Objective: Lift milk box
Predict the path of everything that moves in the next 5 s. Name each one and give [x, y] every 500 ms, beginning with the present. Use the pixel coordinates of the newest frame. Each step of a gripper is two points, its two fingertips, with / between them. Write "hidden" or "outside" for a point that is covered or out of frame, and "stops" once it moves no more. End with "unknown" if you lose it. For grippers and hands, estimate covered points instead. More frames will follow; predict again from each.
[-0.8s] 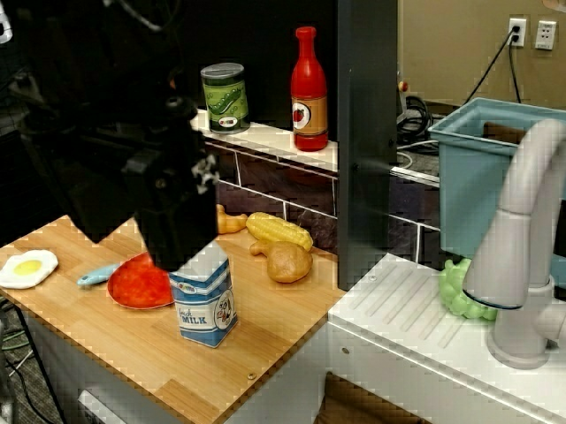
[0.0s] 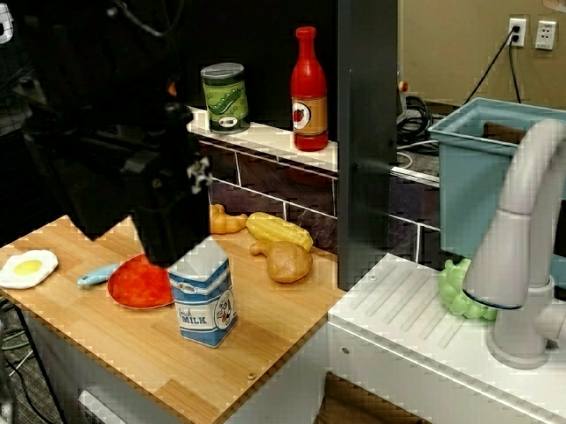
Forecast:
black robot gripper: [95, 238]/[164, 266] [90, 216]/[153, 238] [93, 206]/[149, 226] [108, 200]/[162, 216] [124, 193]/[175, 205] [133, 191]/[187, 199] [141, 204]/[195, 209] [149, 222]/[202, 226] [157, 238]/[210, 243] [163, 253]/[216, 259] [160, 266]/[213, 276]

